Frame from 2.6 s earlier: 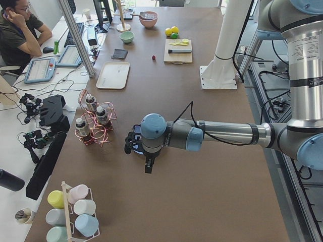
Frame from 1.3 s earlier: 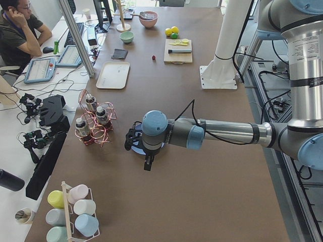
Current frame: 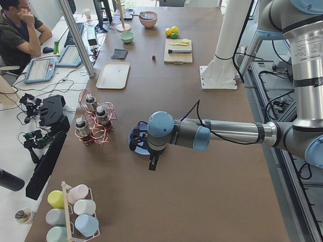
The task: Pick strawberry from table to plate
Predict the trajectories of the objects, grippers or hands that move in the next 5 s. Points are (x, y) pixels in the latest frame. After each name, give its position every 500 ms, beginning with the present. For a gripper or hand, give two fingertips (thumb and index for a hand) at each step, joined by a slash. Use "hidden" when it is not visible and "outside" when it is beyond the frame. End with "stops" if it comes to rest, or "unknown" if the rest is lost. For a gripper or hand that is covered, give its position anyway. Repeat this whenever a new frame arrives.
blue plate: (147, 138) (147, 138) (147, 138) (147, 138) (147, 138) (147, 137) (148, 134) (148, 129) (151, 103) (154, 78) (157, 74)
human hand on the left: (21, 13)/(24, 9) (48, 21)/(51, 20) (47, 22)/(50, 22) (41, 25)/(42, 24) (35, 28)/(33, 28) (34, 31)/(31, 31) (35, 34)/(32, 34) stops
robot's left gripper: (152, 166)/(156, 148) (153, 164)/(155, 146) (149, 163)/(152, 146) (143, 161)/(147, 146) (142, 162)/(145, 148) (144, 160)/(146, 149) (144, 155)/(145, 152) (145, 144)/(145, 143) (144, 109)/(143, 109) (154, 86)/(154, 86) (163, 82)/(163, 81)
robot's right gripper: (165, 3)/outside (165, 3)/outside (165, 4)/(164, 0) (165, 4)/(164, 1) (166, 4)/(165, 1) (166, 5)/(166, 2) (166, 5)/(166, 2) (166, 4)/(166, 2) (165, 5)/(165, 2) (160, 8)/(160, 5) (155, 13)/(156, 10)

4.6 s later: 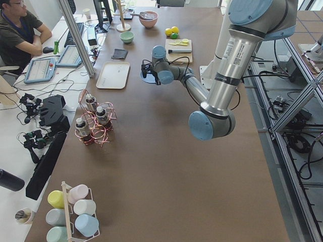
blue plate: (154, 74) (157, 74) (160, 74) (161, 74) stops
small red strawberry: hidden hidden (154, 58) (154, 58) (154, 58) (154, 58) (154, 58) (154, 58) (154, 58) (155, 59) (158, 67)
robot's left gripper: (156, 85)/(156, 84) (163, 82)/(163, 81) (163, 83)/(163, 83) (164, 84)/(164, 84) (165, 84)/(165, 83) (161, 88)/(160, 80) (151, 97)/(152, 89) (143, 108)/(145, 100) (143, 113)/(146, 105) stops
robot's right gripper: (159, 9)/(159, 6) (155, 13)/(155, 10) (155, 18)/(155, 15) (155, 20)/(155, 17) (155, 22)/(155, 19) (154, 31)/(155, 27) (157, 44)/(158, 40) (156, 56)/(157, 51) (154, 61)/(154, 56) (153, 60)/(153, 58) (158, 68)/(159, 67)

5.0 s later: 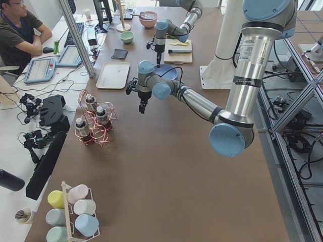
small red strawberry: (158, 67) (163, 72) (165, 75) stops
robot's left gripper: (143, 113)/(146, 105) (143, 113)/(146, 104) (143, 113)/(146, 104) (143, 113)/(146, 104) (137, 116)/(142, 107) (132, 131)/(139, 119) (133, 144)/(140, 129) (135, 152)/(140, 136) (133, 155)/(138, 138) (135, 157)/(139, 140) (136, 162)/(140, 144)
robot's right gripper: (158, 68)/(159, 67) (164, 75)/(164, 73) (164, 75)/(165, 73) (159, 61)/(160, 55) (153, 35)/(152, 30) (155, 14)/(153, 9) (160, 3)/outside stops

